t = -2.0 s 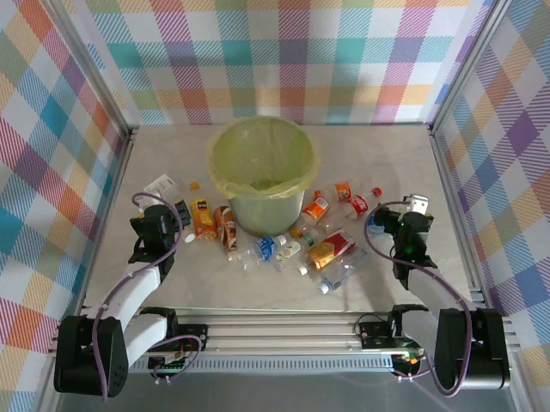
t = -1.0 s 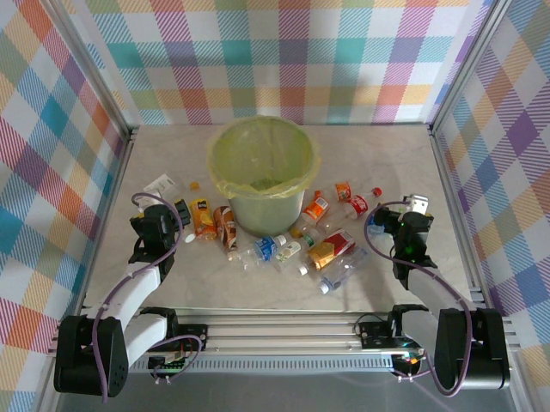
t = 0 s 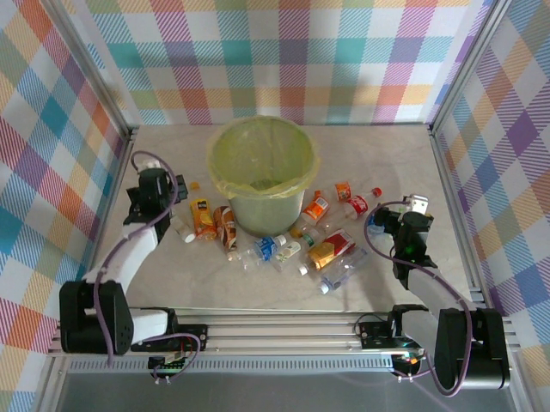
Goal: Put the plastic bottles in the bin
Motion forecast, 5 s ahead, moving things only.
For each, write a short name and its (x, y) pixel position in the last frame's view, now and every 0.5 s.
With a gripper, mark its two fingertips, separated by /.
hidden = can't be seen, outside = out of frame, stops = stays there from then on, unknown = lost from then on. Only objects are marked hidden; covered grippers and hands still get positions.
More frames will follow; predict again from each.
clear square bottle: hidden (153, 185) (153, 185) (153, 185) (153, 185) (153, 185) (153, 185) (153, 185) (153, 185) (151, 182) (154, 151)
robot's left gripper: (139, 185)/(172, 178) (140, 176)/(171, 178) (151, 179)/(179, 186) (148, 179)/(175, 187) (144, 170)/(171, 177) (141, 143)/(169, 152) (139, 160)/(163, 172) (143, 167)/(166, 179) (146, 171)/(168, 183) (148, 173)/(167, 181) (145, 159)/(167, 164)

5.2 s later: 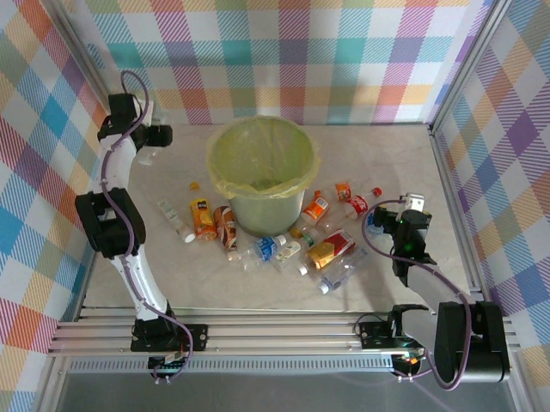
clear square bottle: (155, 138) (185, 96) (250, 116) (275, 141) (272, 161) hidden hidden hidden hidden hidden hidden
clear bottle with green label: hidden hidden (397, 225) (397, 225) (397, 225) (397, 225) (396, 224) (395, 223) (400, 218) (405, 198) (359, 160)
robot's left gripper: (142, 130)/(166, 133) (172, 89)/(199, 90) (249, 102)/(274, 113) (264, 133)/(288, 146) (267, 148)/(288, 162) (264, 158)/(285, 174) (261, 154)/(286, 171) (255, 144)/(283, 160) (238, 134)/(271, 147) (210, 149)/(246, 157) (172, 166)/(210, 164)
robot's right gripper: (387, 204)/(418, 210) (389, 203)/(420, 210) (401, 201)/(432, 215) (403, 207)/(434, 223) (401, 215)/(431, 232) (404, 218)/(429, 235) (395, 215)/(418, 229) (394, 214)/(414, 226) (399, 216)/(411, 223) (408, 200)/(421, 208) (366, 147)/(382, 150)

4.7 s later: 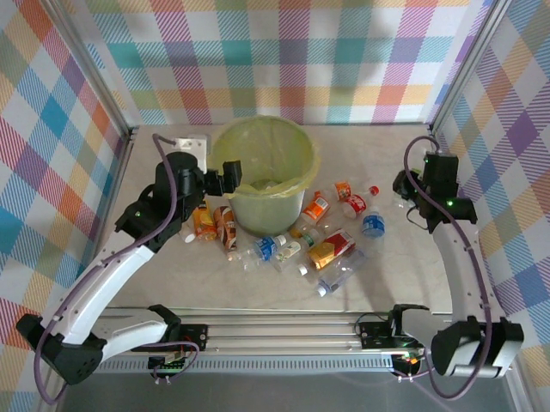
clear bottle with green label: (407, 187) (327, 141) (276, 131) (267, 144) (266, 154) (266, 163) (265, 166) (262, 170) (257, 176) hidden hidden
slim clear bottle with white cap: (174, 219) (174, 219) (174, 219) (174, 219) (174, 219) (174, 219) (174, 219) (174, 219) (174, 219) (174, 219) (172, 204)
robot's left gripper: (194, 155)/(232, 159) (159, 173)/(197, 167) (135, 201)/(167, 184) (138, 217)/(166, 198) (141, 224)/(167, 204) (144, 225)/(169, 205) (143, 226)/(168, 205) (145, 229)/(168, 209) (150, 220)/(172, 200) (156, 222)/(176, 204) (159, 213)/(171, 201)
robot's right gripper: (405, 179)/(419, 186) (332, 135)/(348, 134) (270, 136)/(285, 130) (264, 149)/(277, 143) (267, 163)/(279, 156) (268, 171)/(279, 163) (269, 173)/(280, 165) (264, 174)/(282, 162) (261, 166)/(287, 148) (271, 156)/(300, 138) (275, 156)/(306, 139)

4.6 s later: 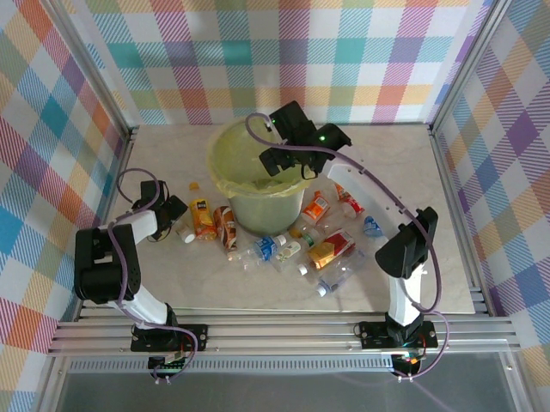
slim clear bottle with white cap: (174, 219) (172, 200) (170, 181) (181, 165) (204, 146) (215, 140) (232, 133) (262, 135) (273, 145) (272, 149) (269, 151)
robot's left gripper: (157, 222)/(177, 205) (157, 208)/(169, 196) (143, 170)/(155, 159) (173, 151)/(181, 142) (202, 132)/(211, 124) (210, 129)/(217, 121) (209, 130)/(223, 114) (199, 128)/(216, 112) (180, 140)/(198, 123) (168, 151)/(189, 133) (160, 170)/(184, 151)
robot's right gripper: (272, 157)/(302, 139) (276, 155)/(307, 139) (261, 155)/(293, 139) (221, 174)/(248, 154) (211, 176)/(232, 161) (214, 169)/(233, 156) (228, 156)/(239, 149) (269, 153)/(281, 148) (273, 160)/(285, 154) (275, 169)/(286, 163) (273, 171)/(284, 164)

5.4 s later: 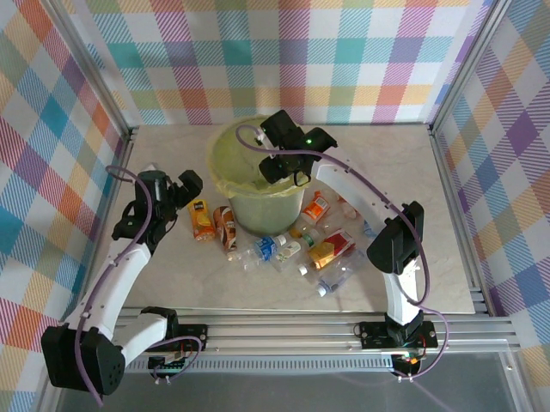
slim clear bottle with white cap: (267, 153) (269, 153) (273, 151) (284, 146) (291, 143) (302, 140) (311, 139) (317, 140) (318, 144) (315, 147) (316, 152)
orange juice bottle with yellow cap: (201, 213) (201, 213) (201, 213) (201, 214) (192, 203) (170, 157) (217, 137) (248, 128) (253, 137) (255, 148) (254, 151)
robot's left gripper: (165, 193)/(191, 175) (176, 207)/(201, 191) (186, 213)/(210, 199) (192, 217)/(209, 206) (188, 205)/(199, 198) (166, 158)/(178, 152) (208, 122)/(220, 119) (249, 129)/(260, 129) (253, 135)/(265, 136) (252, 146)/(267, 150) (252, 148)/(267, 154)
robot's right gripper: (270, 169)/(285, 159) (267, 168)/(287, 155) (271, 157)/(301, 140) (277, 156)/(309, 139) (283, 153)/(315, 138) (292, 147)/(328, 134) (299, 149)/(335, 137) (308, 143)/(346, 135) (312, 150)/(350, 143) (308, 151)/(344, 144) (307, 157)/(342, 150)

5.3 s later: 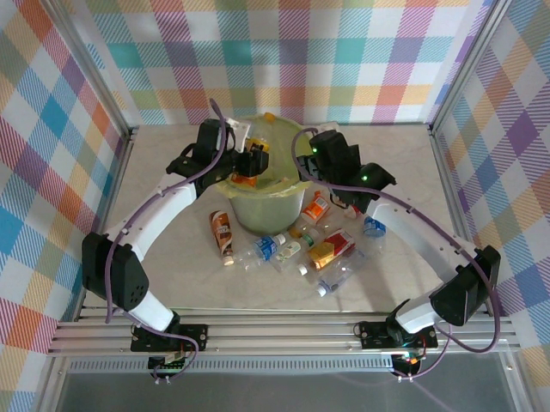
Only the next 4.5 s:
slim clear bottle with white cap: (316, 154) (324, 154) (344, 159) (363, 172) (374, 196) (378, 208) (382, 212) (378, 212) (375, 211) (374, 211)
orange juice bottle with yellow cap: (253, 153) (262, 179) stops
brown coffee bottle: (222, 235) (224, 235) (223, 235) (223, 235) (223, 235) (223, 235) (222, 235) (213, 233) (205, 231) (193, 214)
robot's left gripper: (250, 150)/(267, 155) (246, 143)/(272, 152) (225, 119)/(258, 126) (163, 158)/(201, 154) (176, 225)/(207, 216) (200, 235)/(227, 228) (205, 236)/(230, 228) (204, 235)/(225, 227) (195, 231)/(211, 226) (180, 209)/(197, 204)
robot's right gripper: (309, 157)/(345, 150) (316, 154)/(352, 150) (333, 156)/(370, 154) (352, 172)/(389, 174) (359, 198)/(395, 203) (367, 210)/(401, 218) (370, 209)/(405, 219) (368, 210)/(402, 220) stops

